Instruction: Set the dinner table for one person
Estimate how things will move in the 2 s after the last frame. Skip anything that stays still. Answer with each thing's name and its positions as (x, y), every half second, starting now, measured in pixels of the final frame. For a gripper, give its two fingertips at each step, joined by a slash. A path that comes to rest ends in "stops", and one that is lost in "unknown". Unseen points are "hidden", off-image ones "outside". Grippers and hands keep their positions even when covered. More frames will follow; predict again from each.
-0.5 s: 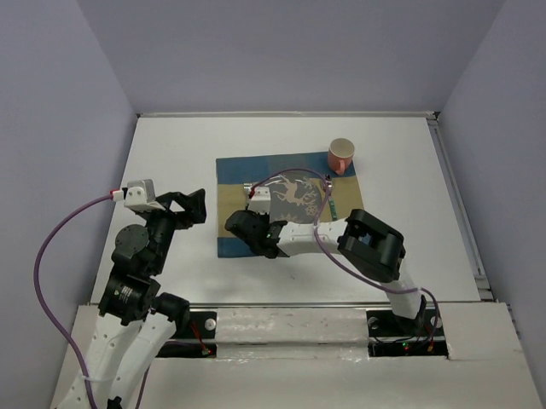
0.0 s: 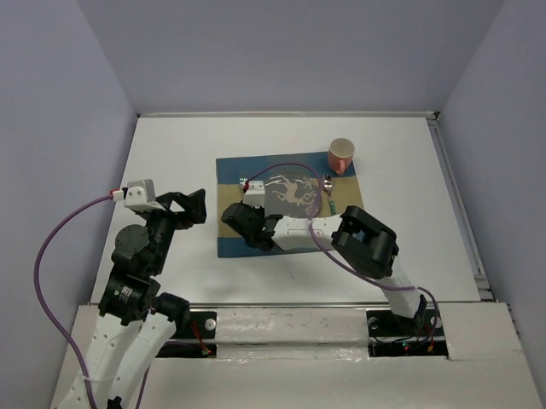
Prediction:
robot's left gripper: (173, 192)/(203, 189) (173, 191)/(203, 189) (173, 191)/(203, 188) (152, 187)/(183, 182) (150, 179)/(182, 177)
robot's right gripper: (248, 218)/(248, 218) (247, 220)/(248, 220) (236, 222)/(256, 220) (253, 194)/(284, 188) (378, 190)/(402, 190)

